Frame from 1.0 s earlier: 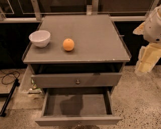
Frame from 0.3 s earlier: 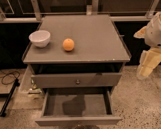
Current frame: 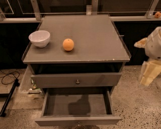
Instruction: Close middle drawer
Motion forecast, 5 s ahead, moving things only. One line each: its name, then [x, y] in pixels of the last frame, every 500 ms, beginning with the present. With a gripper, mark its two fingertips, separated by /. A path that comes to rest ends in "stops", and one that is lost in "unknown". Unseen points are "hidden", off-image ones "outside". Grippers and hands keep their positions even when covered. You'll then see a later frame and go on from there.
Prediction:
robot gripper: [135, 45]/[143, 86] [131, 70]/[136, 95] [127, 92]/[128, 99] [127, 92]/[128, 98] [124, 98]/[125, 102] [115, 104]/[116, 108] [110, 106]/[111, 109] [109, 109]/[109, 111] [106, 115]/[107, 117] [102, 123]/[102, 125] [97, 125]/[98, 127]

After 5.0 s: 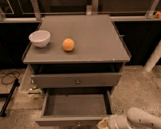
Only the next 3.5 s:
grey middle drawer: [78, 107] [78, 107] [78, 107] [78, 107] [78, 104] [78, 96] [78, 93] [78, 92]
robot gripper: [97, 125]/[98, 127] [96, 124]/[97, 126] [96, 124]/[97, 126] [96, 122]/[97, 127] [97, 117]/[98, 128] [96, 105]/[95, 122] [96, 99]/[94, 118] [95, 96]/[95, 114]

